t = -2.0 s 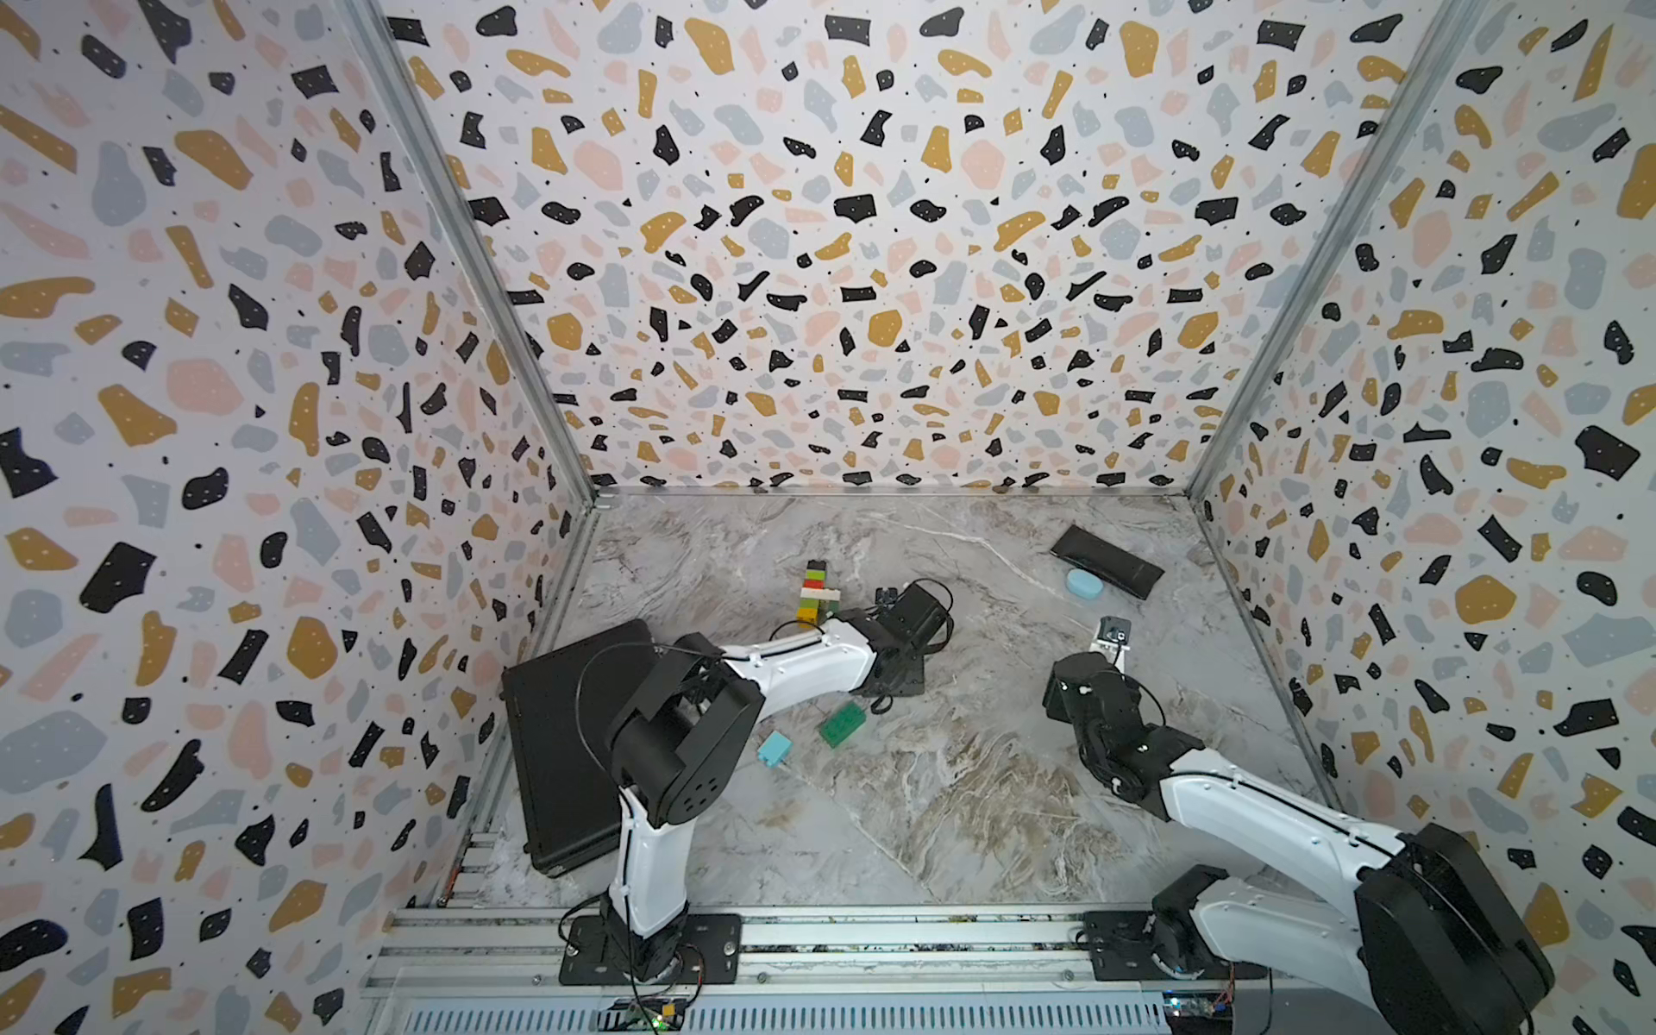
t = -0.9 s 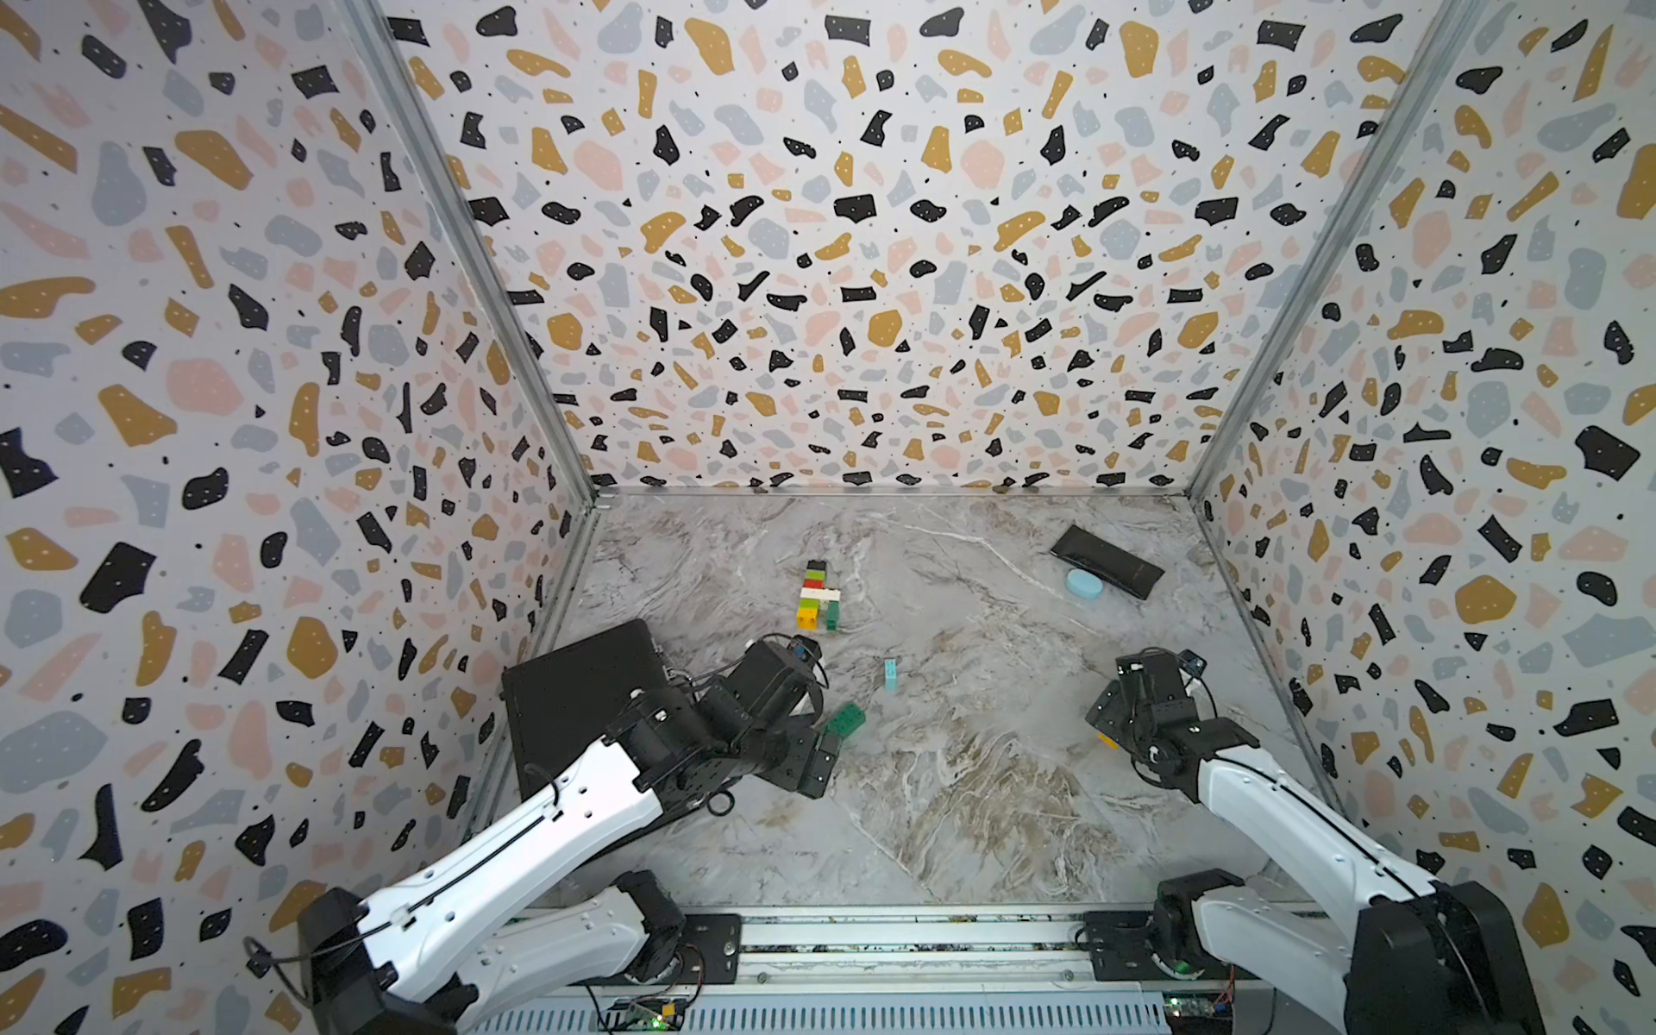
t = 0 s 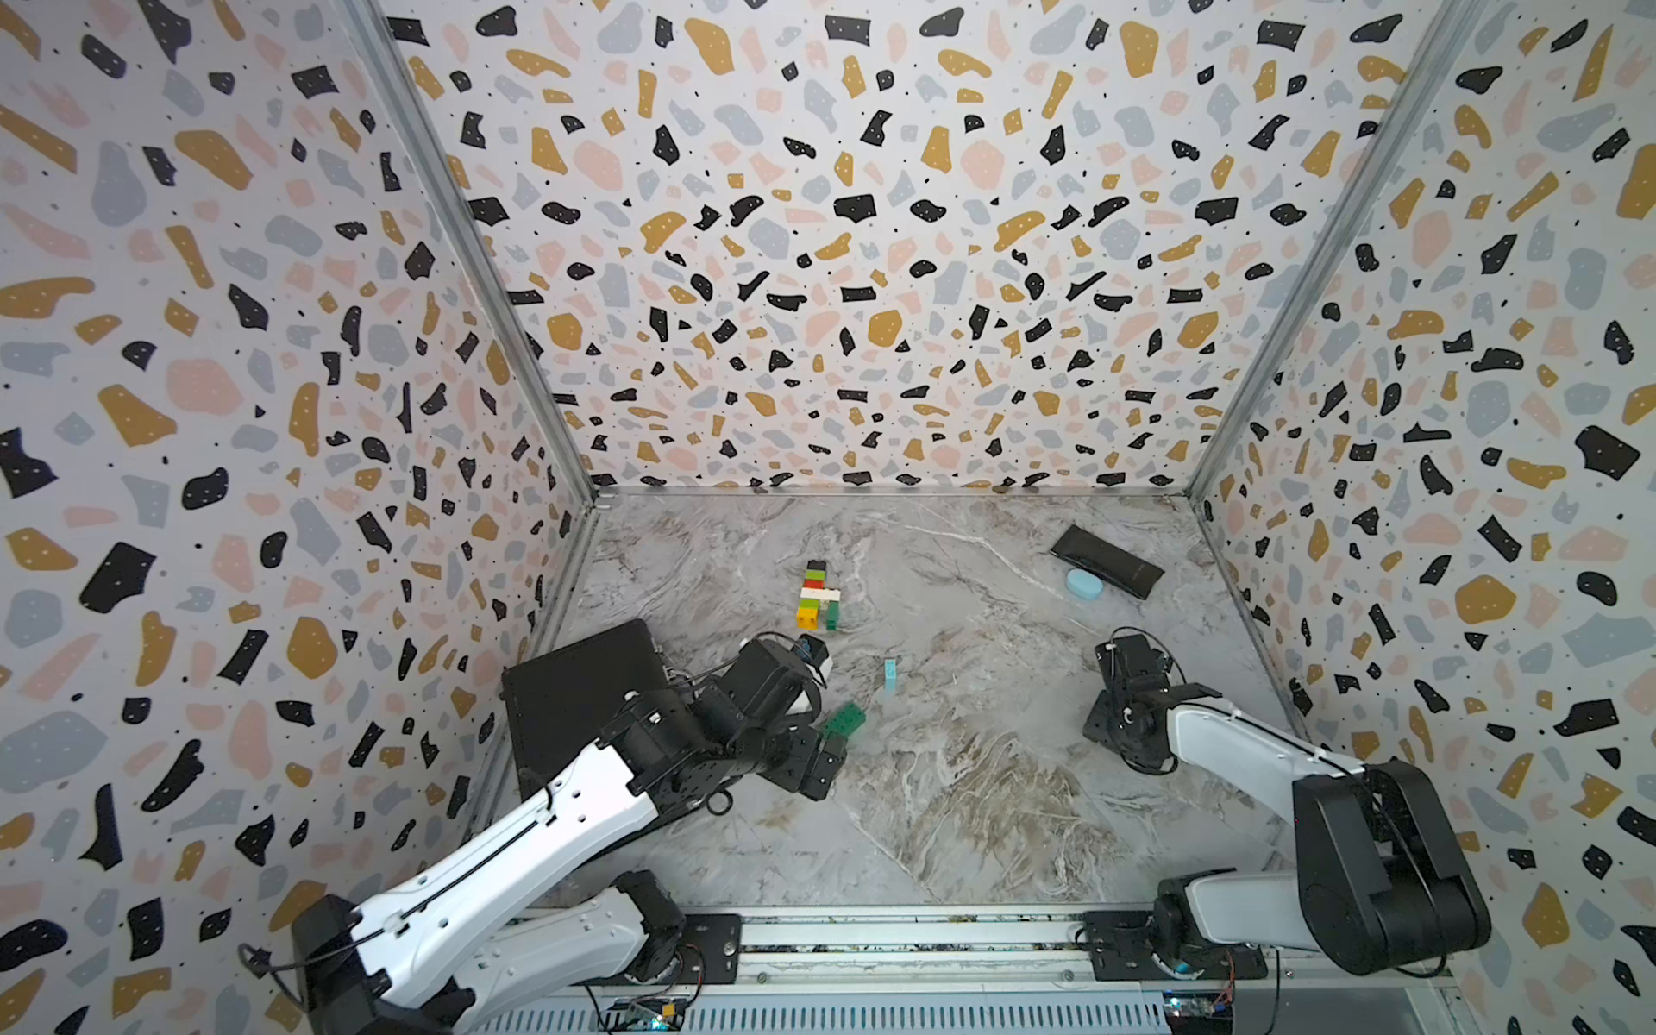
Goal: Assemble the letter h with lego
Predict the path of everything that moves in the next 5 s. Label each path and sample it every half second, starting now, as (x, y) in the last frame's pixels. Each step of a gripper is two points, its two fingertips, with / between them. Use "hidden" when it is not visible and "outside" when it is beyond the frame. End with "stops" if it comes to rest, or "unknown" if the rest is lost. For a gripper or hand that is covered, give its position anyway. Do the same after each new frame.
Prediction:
robot's left gripper: (777, 725)/(841, 757) (775, 723)/(840, 752) (775, 713)/(840, 730) (878, 727)/(914, 721) (905, 724)/(918, 719) (904, 729)/(911, 727) (871, 702)/(877, 700) (910, 684)/(918, 684) (942, 674)/(949, 674) (933, 677)/(941, 677) (923, 682)/(948, 682)
robot's right gripper: (1102, 728)/(1134, 744) (1029, 703)/(1047, 709) (907, 736)/(917, 726) (903, 743)/(910, 728) (904, 744)/(911, 729) (905, 744)/(914, 729) (935, 712)/(978, 688) (1053, 681)/(1110, 701) stops

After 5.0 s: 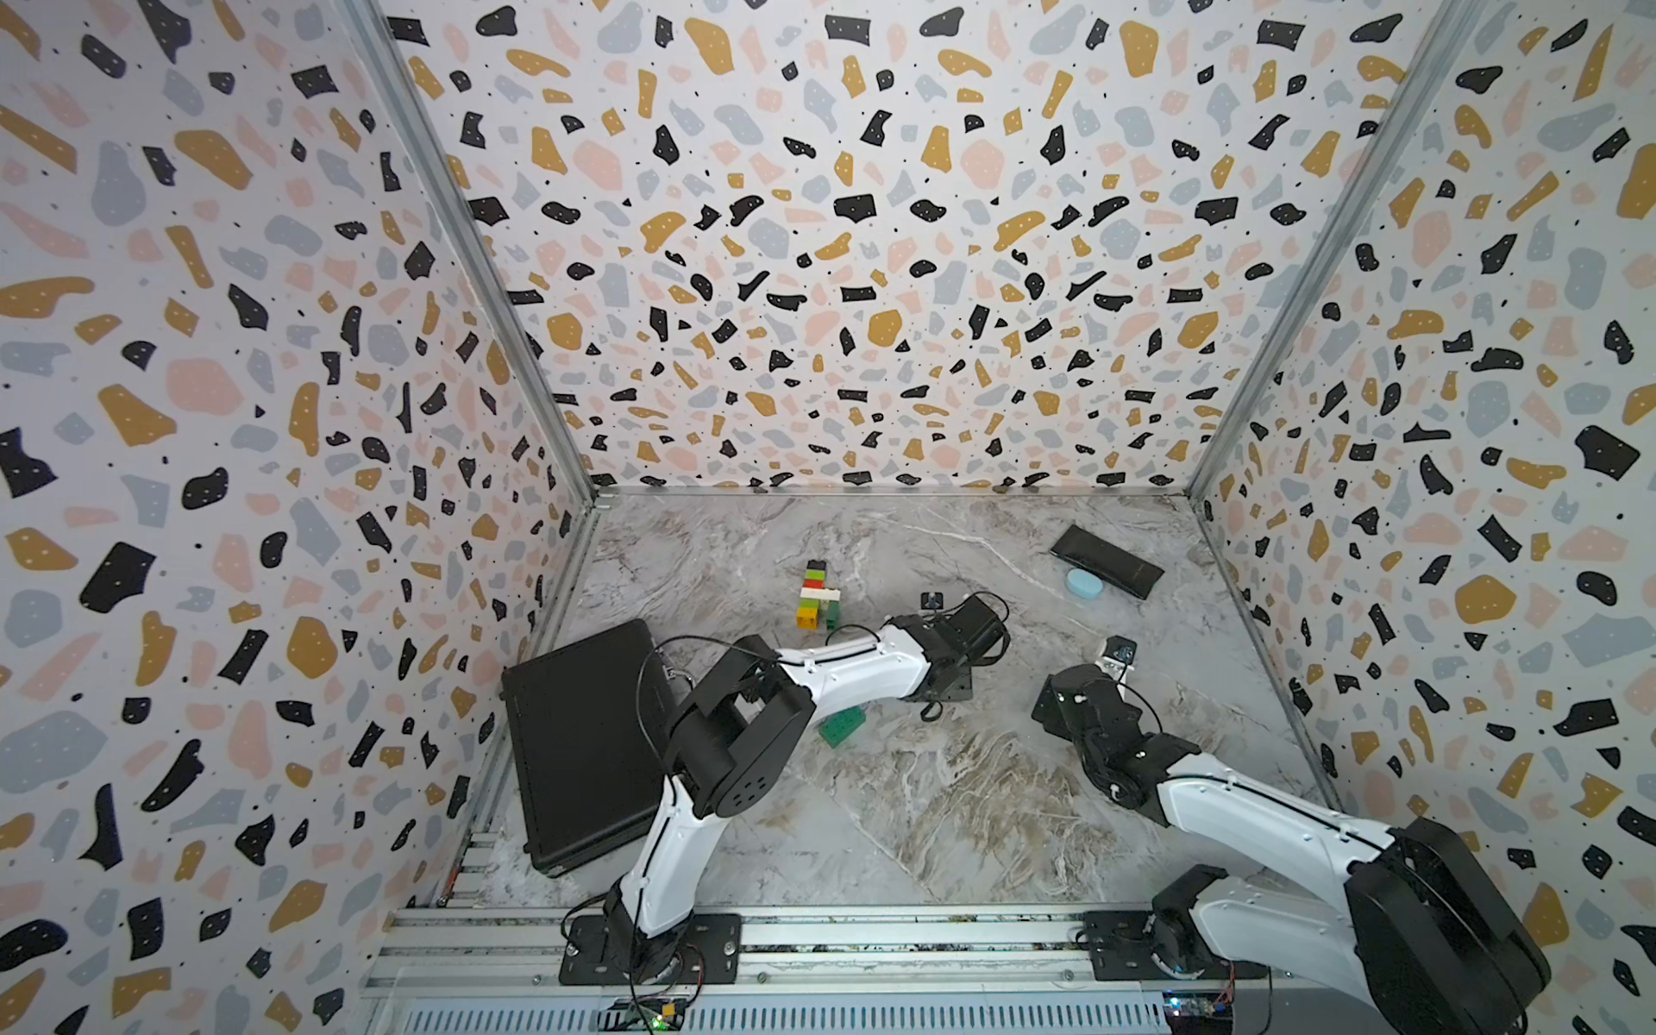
green brick: (841, 724) (841, 724) (841, 724) (841, 724) (841, 724) (845, 723) (849, 718) (854, 712) hidden (900, 670) (904, 669)
robot's left gripper: (923, 682)/(948, 682) (903, 644)/(962, 641) (786, 717)/(848, 689) (817, 733)/(875, 701) (825, 741)/(876, 714) (828, 736)/(874, 714) (828, 734)/(869, 718) (835, 720)/(875, 710) (862, 684)/(903, 686) (883, 673)/(923, 679) (890, 669)/(929, 675)
robot's right gripper: (1051, 684)/(1104, 704) (1047, 684)/(1099, 703) (1024, 688)/(1069, 701) stops

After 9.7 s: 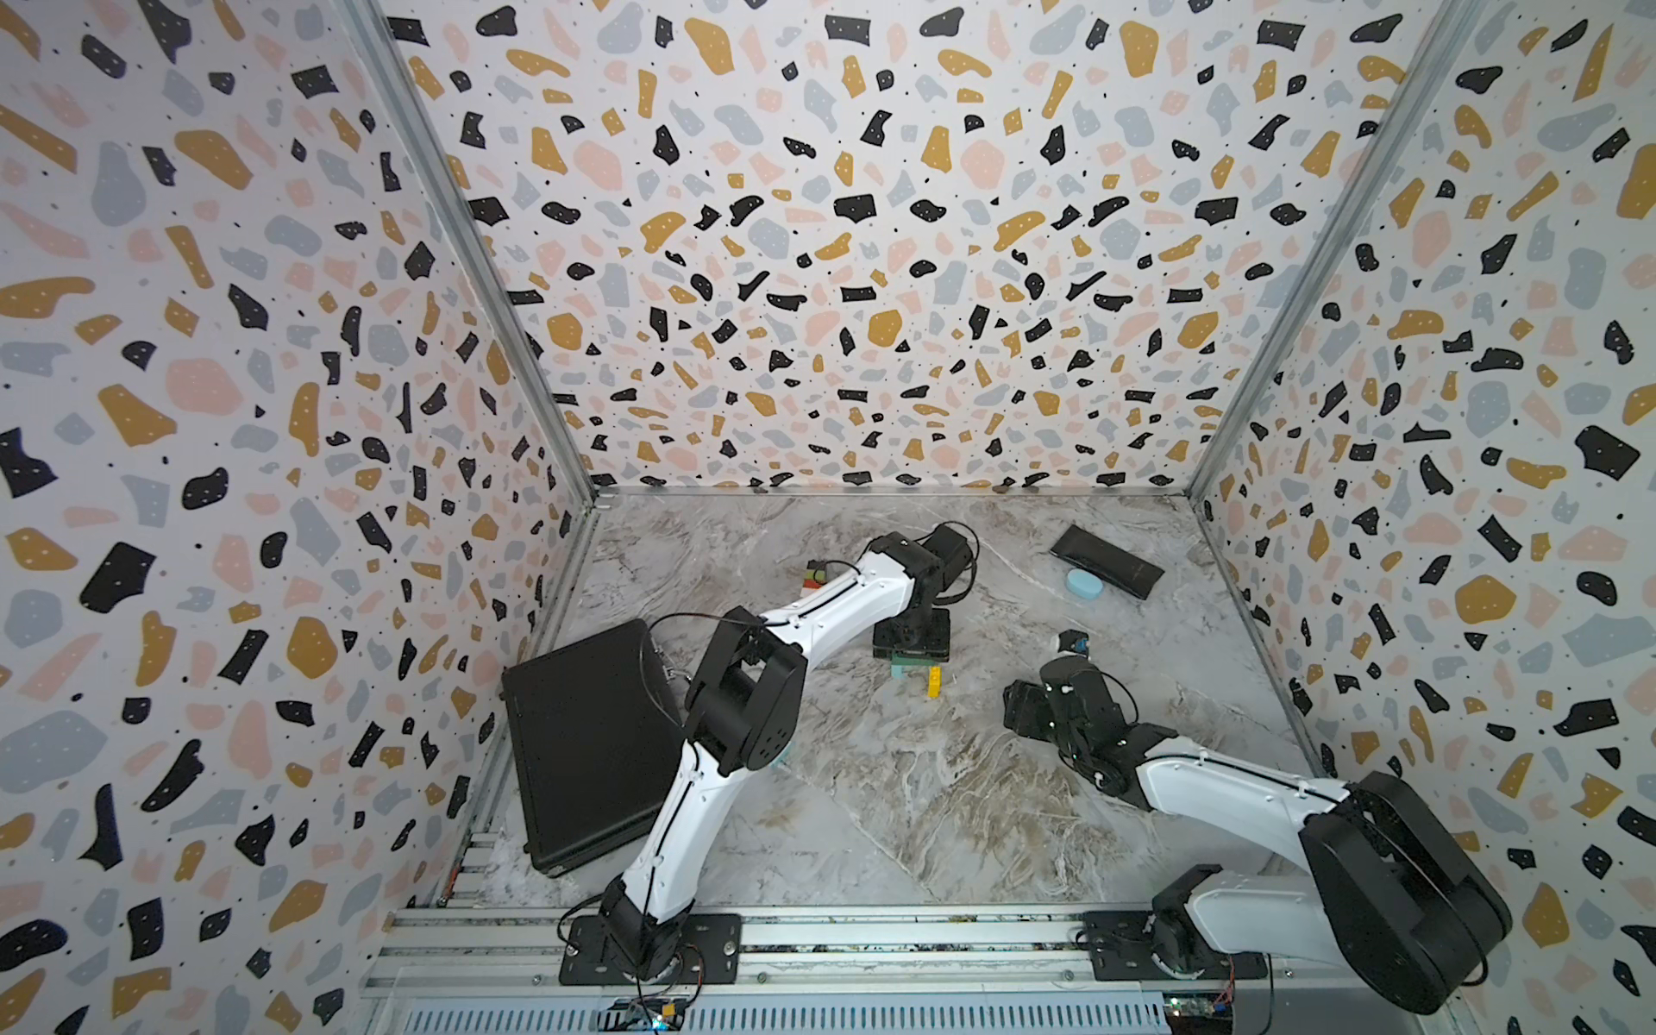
robot's left gripper: (895, 658)/(934, 660) (878, 666)/(917, 670) (902, 675)/(942, 680) (905, 674)/(944, 679) (903, 676)/(943, 681) (905, 677)/(944, 685) (903, 676)/(946, 683) (888, 650)/(953, 658) (745, 700)/(812, 678) (667, 697)/(743, 675) (645, 718)/(721, 695)
robot's right gripper: (1007, 692)/(1048, 701) (1007, 692)/(1047, 701) (1006, 693)/(1046, 702) (1004, 690)/(1044, 699) (1004, 690)/(1044, 699) (1004, 690)/(1044, 699) (1004, 690)/(1045, 699) (1002, 691)/(1044, 699) (969, 685)/(1006, 682) (833, 697)/(849, 688) (801, 706)/(803, 705)

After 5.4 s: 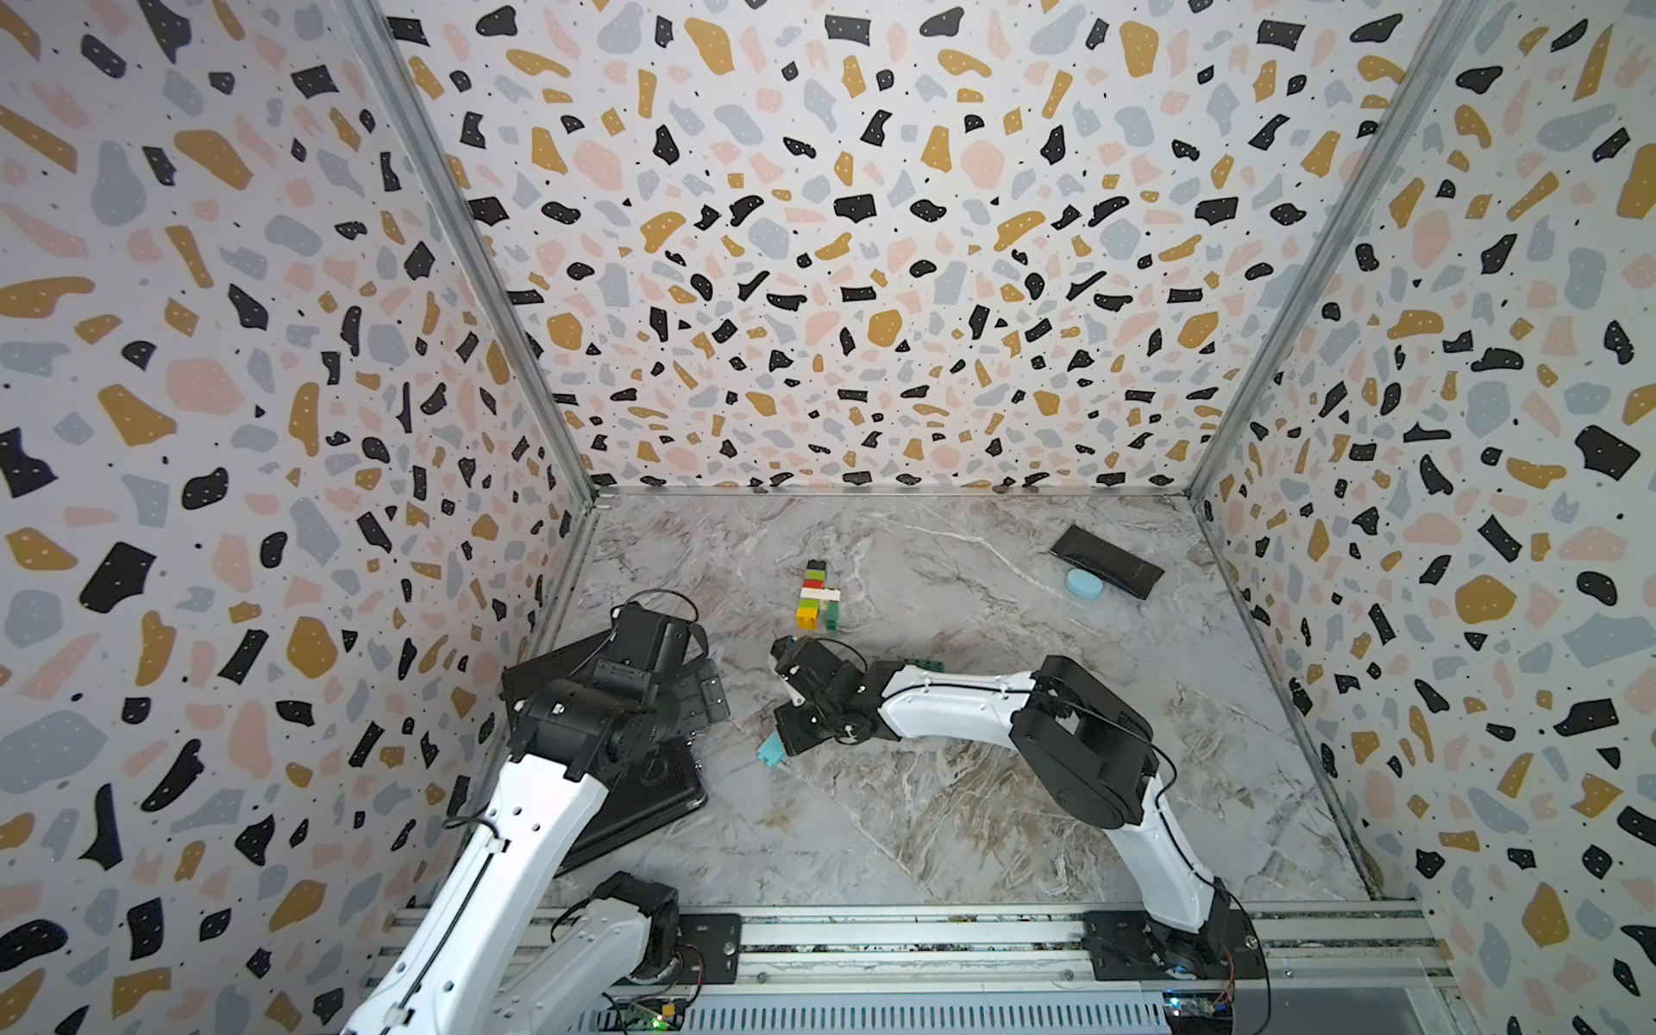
tall light blue brick: (774, 748) (766, 753) (763, 756) (765, 757) (763, 758) (797, 760) (875, 731) (910, 717) (911, 713) (893, 704) hidden
robot's left gripper: (632, 718)/(708, 691) (628, 718)/(704, 690) (627, 718)/(703, 689) (631, 719)/(706, 690) (634, 720)/(710, 691) (643, 718)/(718, 692) (765, 712)/(815, 697) (884, 712)/(907, 697) (911, 707)/(915, 705) (878, 685)/(883, 683) (892, 646)/(899, 646)
robot's right gripper: (782, 732)/(783, 731) (780, 774)/(787, 770) (783, 794)/(809, 749) (766, 786)/(780, 740) (759, 781)/(764, 748) (804, 789)/(808, 767) (898, 752)/(908, 733) (902, 725)/(913, 705) (906, 726)/(917, 707) (921, 715)/(954, 680) (1022, 670)/(1073, 676)

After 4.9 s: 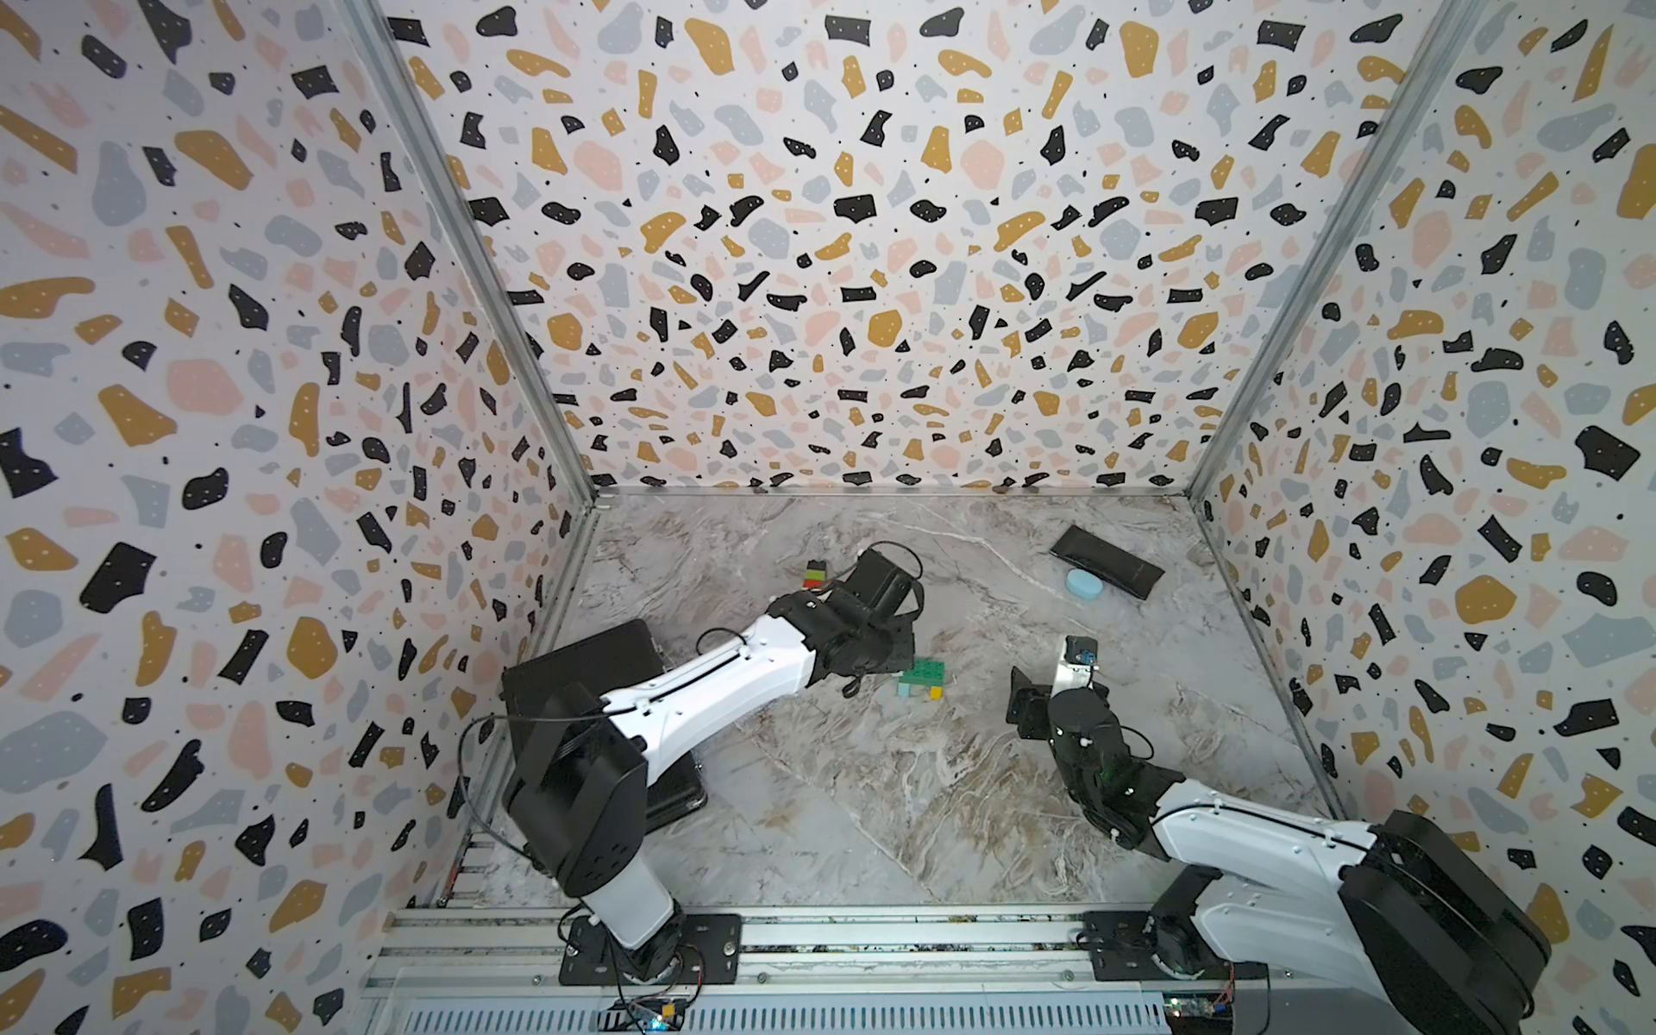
robot's left gripper: (889, 649)/(896, 648) (905, 648)/(912, 648) (905, 651)/(912, 652) (906, 651)/(913, 652) (910, 653)/(917, 654) (913, 649)/(923, 650) (891, 634)/(941, 639) (804, 625)/(880, 633) (704, 700)/(779, 722) (716, 700)/(790, 722) (718, 704)/(792, 724)
robot's right gripper: (1015, 670)/(1067, 673) (1021, 670)/(1069, 679) (1013, 670)/(1060, 678) (1012, 670)/(1059, 678) (1012, 670)/(1059, 678) (1011, 671)/(1058, 679) (1003, 672)/(1057, 679) (991, 666)/(1051, 670) (955, 679)/(1003, 663) (949, 654)/(979, 628) (939, 671)/(960, 640)

